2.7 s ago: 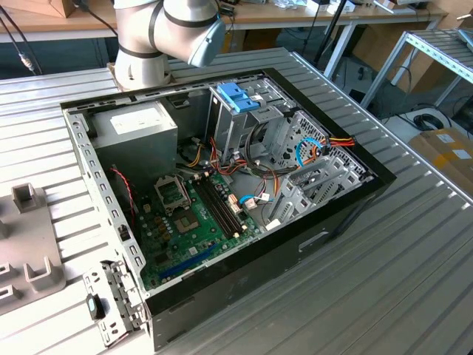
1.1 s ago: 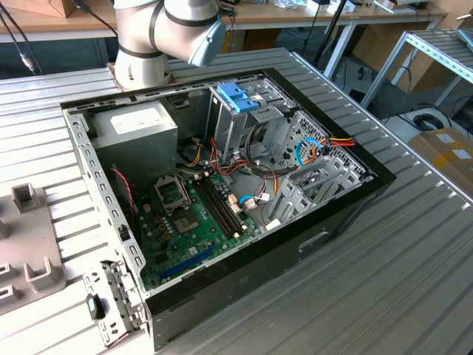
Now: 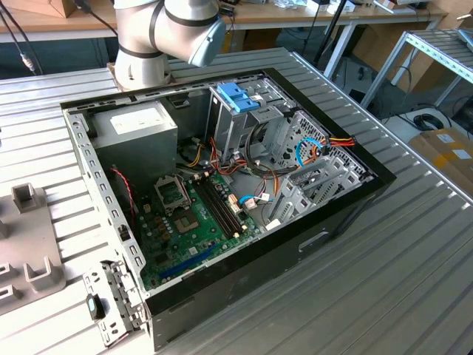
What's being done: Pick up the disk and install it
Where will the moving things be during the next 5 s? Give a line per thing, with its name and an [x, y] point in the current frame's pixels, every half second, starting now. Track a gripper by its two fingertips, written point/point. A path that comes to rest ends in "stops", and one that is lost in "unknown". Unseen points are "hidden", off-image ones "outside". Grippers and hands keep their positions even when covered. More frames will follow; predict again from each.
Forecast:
hard disk in blue caddy: hidden hidden [2, 134] [3, 133] [4, 131] [5, 129] [6, 126] [7, 123] [8, 120] [10, 118] [11, 115]

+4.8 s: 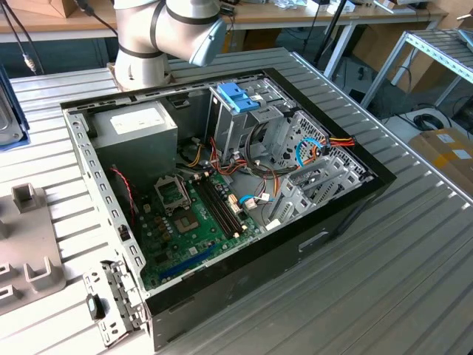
hard disk in blue caddy: [10, 116] [11, 114] [12, 112] [13, 109] [14, 107] [15, 104] [15, 102] [16, 99] [17, 96] [18, 94] [19, 92]

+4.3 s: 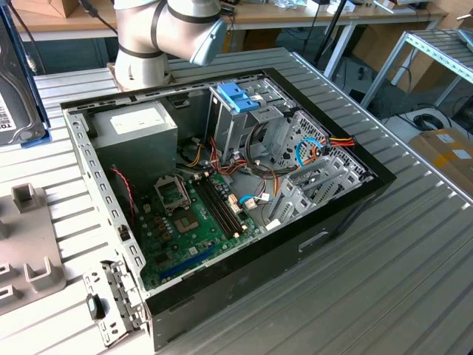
hard disk in blue caddy: [18, 95] [19, 92] [20, 90] [21, 88] [21, 86] [23, 84] [24, 83] [26, 82] [27, 81] stops

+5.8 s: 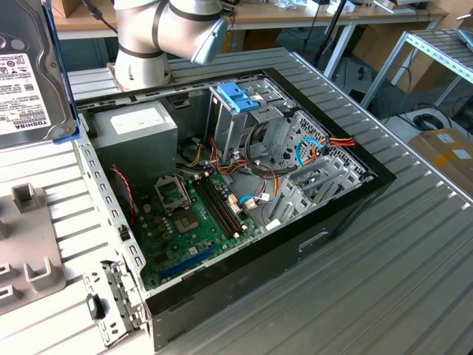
hard disk in blue caddy: [33, 78] [34, 77] [35, 77] [37, 76] [39, 76] [40, 75] [42, 75] [43, 75] [45, 75] stops

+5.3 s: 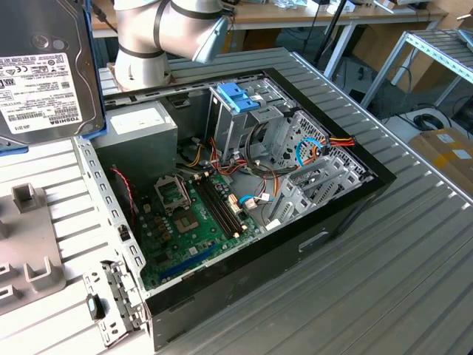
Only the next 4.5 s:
hard disk in blue caddy: [48, 74] [50, 73] [51, 73] [53, 72] [55, 72] [57, 71] [59, 70] [61, 70] [63, 69] [65, 68]
gripper: outside outside outside outside outside/[1, 54] [3, 38]/[6, 54] [8, 38]/[13, 53] [13, 38]/[17, 53] [17, 38]/[22, 53] [22, 38]/[27, 53]

